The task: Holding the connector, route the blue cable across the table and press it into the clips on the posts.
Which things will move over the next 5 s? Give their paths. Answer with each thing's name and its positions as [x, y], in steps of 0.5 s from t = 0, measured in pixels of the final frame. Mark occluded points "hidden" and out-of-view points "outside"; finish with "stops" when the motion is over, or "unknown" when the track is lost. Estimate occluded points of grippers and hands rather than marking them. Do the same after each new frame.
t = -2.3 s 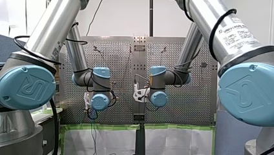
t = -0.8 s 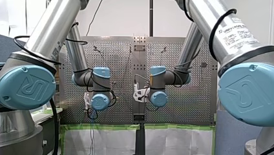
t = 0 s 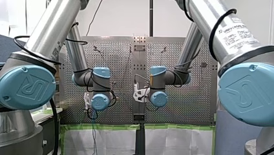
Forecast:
robot's left gripper: [112, 94] [112, 94] [112, 94] [112, 94] [112, 94] [112, 94] [112, 94] [112, 94] [112, 93] [112, 93] [110, 101]

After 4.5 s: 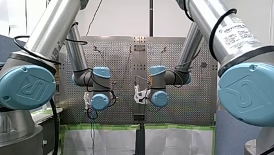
blue cable with connector: [93, 128] [93, 129] [93, 128] [92, 126] [86, 117] [85, 109] [81, 105] [78, 102] [78, 98] [82, 97] [85, 96]
robot's left gripper: [112, 93] [110, 101] [109, 103] [105, 97] [103, 85] [97, 70] [92, 56] [91, 48] [89, 42] [91, 49] [91, 47]
robot's right gripper: [147, 95] [147, 95] [147, 95] [141, 83] [132, 70] [129, 73] [125, 69] [120, 62] [119, 55] [117, 49] [117, 45]

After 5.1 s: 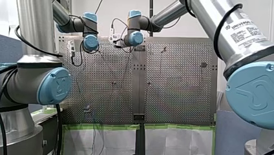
blue cable with connector: [84, 96] [79, 96] [81, 97] [78, 97] [80, 98] [80, 98] [78, 98] [78, 98] [78, 98] [78, 98] [81, 97]
robot's left gripper: [90, 47] [85, 46] [86, 48] [87, 49] [88, 50] [88, 51] [88, 48] [86, 50] [86, 54] stops
robot's right gripper: [116, 45] [112, 42] [108, 45] [109, 46] [110, 46] [112, 47] [116, 48] [117, 48] [119, 48] stops

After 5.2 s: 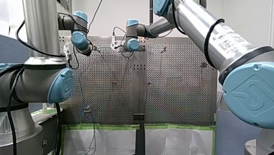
blue cable with connector: [83, 96] [82, 96] [82, 96] [83, 96] [82, 96] [81, 96] [79, 96] [79, 97] [82, 98] [87, 99] [90, 99]
robot's left gripper: [89, 51] [95, 45] [101, 46] [105, 48] [107, 49] [106, 52] [105, 52] [102, 58] [101, 64] [102, 73] [103, 77]
robot's right gripper: [120, 49] [120, 49] [120, 49] [120, 49] [120, 49] [120, 49] [119, 49] [118, 51] [118, 59] [120, 69] [122, 78]

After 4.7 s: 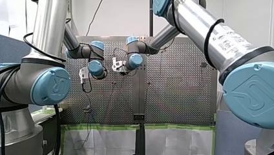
blue cable with connector: [89, 99] [91, 99] [93, 99] [92, 99] [91, 98] [90, 96] [90, 96] [91, 96] [92, 96] [92, 94] [93, 92]
robot's left gripper: [102, 75] [104, 80] [105, 84] [106, 85] [105, 85] [106, 82] [106, 80] [105, 82] [105, 85] [107, 83] [118, 78]
robot's right gripper: [121, 73] [123, 80] [125, 83] [126, 82] [126, 82] [128, 81] [130, 81] [131, 81] [133, 81] stops

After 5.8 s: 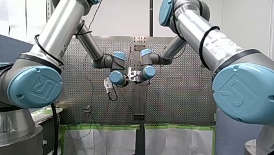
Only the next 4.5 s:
blue cable with connector: [93, 89] [93, 89] [92, 89] [92, 89] [92, 88] [92, 86] [93, 84] [91, 81] [88, 79] [88, 79]
robot's left gripper: [126, 81] [125, 81] [123, 84] [123, 84] [122, 84] [121, 75] [120, 66] [120, 56] [123, 48] [125, 50]
robot's right gripper: [135, 81] [136, 81] [136, 81] [136, 81] [136, 77] [137, 71] [140, 67] [143, 60] [144, 44] [147, 45]

